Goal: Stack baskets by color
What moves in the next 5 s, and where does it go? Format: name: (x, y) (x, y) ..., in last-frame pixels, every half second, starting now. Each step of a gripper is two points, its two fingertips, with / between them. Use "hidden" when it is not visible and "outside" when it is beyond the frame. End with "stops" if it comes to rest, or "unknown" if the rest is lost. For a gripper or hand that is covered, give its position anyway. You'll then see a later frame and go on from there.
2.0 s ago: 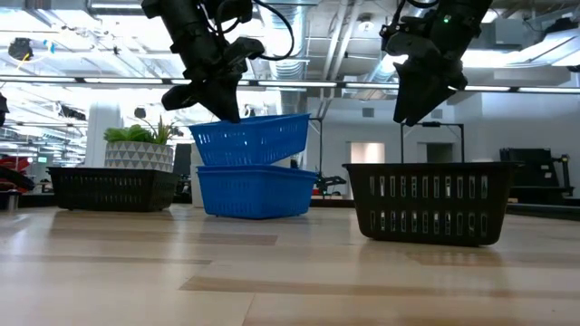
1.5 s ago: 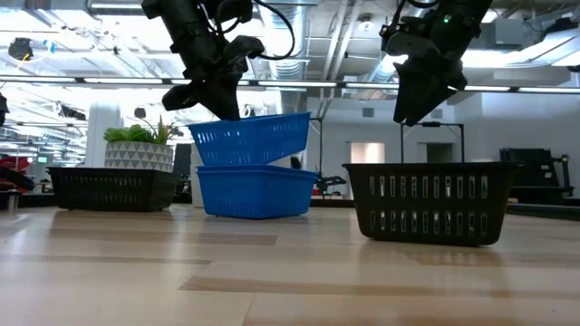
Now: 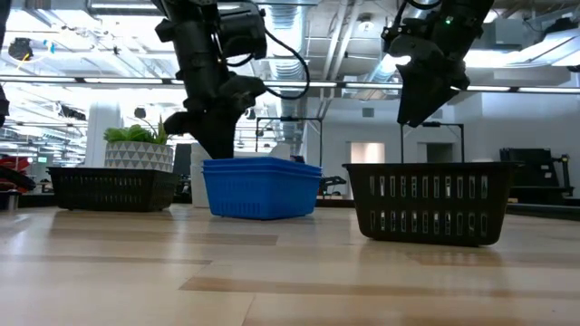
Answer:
black plastic basket: (430, 203) (430, 203) (430, 203) (430, 203) (430, 203) (421, 202) (381, 200) (367, 201) (368, 201) (357, 195) (359, 197)
robot's left gripper: (225, 165)/(230, 163) (233, 127)/(237, 124) (268, 73)/(273, 68) (278, 87)/(290, 75) (319, 71)/(334, 52) (333, 144)/(352, 131) (326, 172)/(346, 160) (314, 174)/(333, 163) (307, 181)/(324, 173) (313, 178)/(317, 176) (318, 170)/(318, 170)
robot's right gripper: (400, 122)/(413, 125) (404, 123)/(417, 127) (489, 166)/(504, 172) (400, 139)/(416, 161) (508, 123)/(522, 146) (519, 195)/(543, 200) (450, 207)/(474, 214) (447, 204)/(470, 212) (448, 205)/(469, 212) (449, 205)/(469, 212) (454, 206)/(473, 212)

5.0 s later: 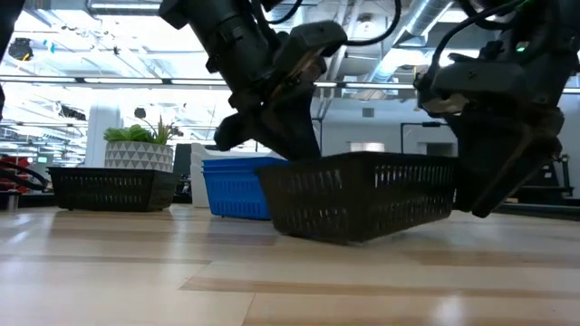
black plastic basket: (359, 197) (355, 187) (293, 162) (209, 156) (182, 173) (138, 191) (140, 194) (128, 191) (73, 175) (77, 93) (101, 109)
robot's left gripper: (318, 170)/(318, 170) (315, 149)/(315, 149) (293, 93)/(293, 93) (222, 96)/(222, 96) (198, 139)/(198, 139) (190, 151)/(191, 148) (175, 171)/(174, 168) (166, 186)/(165, 186) (96, 152)/(96, 152) (110, 79)/(110, 79) (130, 99)/(130, 99)
robot's right gripper: (454, 206)/(473, 212) (484, 180)/(497, 194) (522, 99)/(530, 129) (511, 110)/(521, 135) (511, 111)/(521, 135) (511, 110)/(521, 135) (511, 110)/(521, 135) (511, 110)/(522, 135) (514, 111)/(522, 135) (515, 116)/(523, 137) (515, 116)/(522, 137)

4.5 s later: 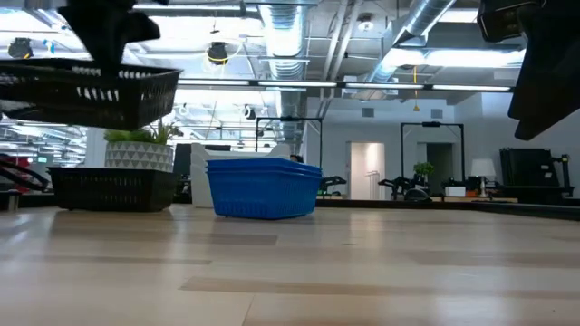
black plastic basket: (77, 93) (101, 109) (124, 124) (121, 137) (118, 151) (115, 164) (114, 179) (113, 184) stops
robot's left gripper: (110, 79)/(110, 79) (130, 99)/(130, 99) (137, 108)/(137, 108) (135, 115)/(135, 115) (124, 135)/(124, 135) (132, 137)/(129, 137) (151, 127)/(144, 128) (201, 20)/(199, 7) outside outside outside
robot's right gripper: (515, 116)/(523, 137) (515, 116)/(522, 137) (515, 116)/(522, 137) (515, 116)/(522, 137) (515, 115)/(522, 137) (514, 115)/(522, 137) (510, 116)/(519, 138) (426, 86)/(439, 109) outside outside outside/(464, 4)

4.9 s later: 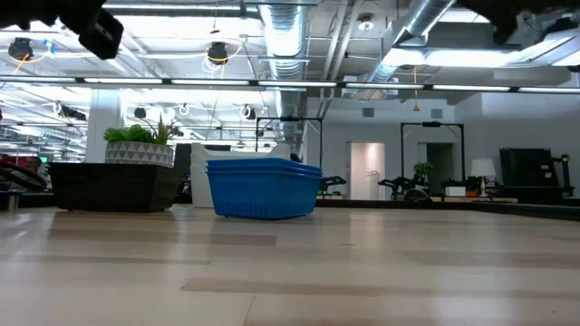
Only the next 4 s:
robot's left gripper: outside (108, 19)/(89, 2) (97, 36)/(74, 20) (62, 13)/outside (76, 22)/(48, 4) (88, 30)/(63, 13) stops
robot's right gripper: outside (476, 28)/(457, 56) (475, 46)/(456, 68) (465, 79)/(450, 95) stops

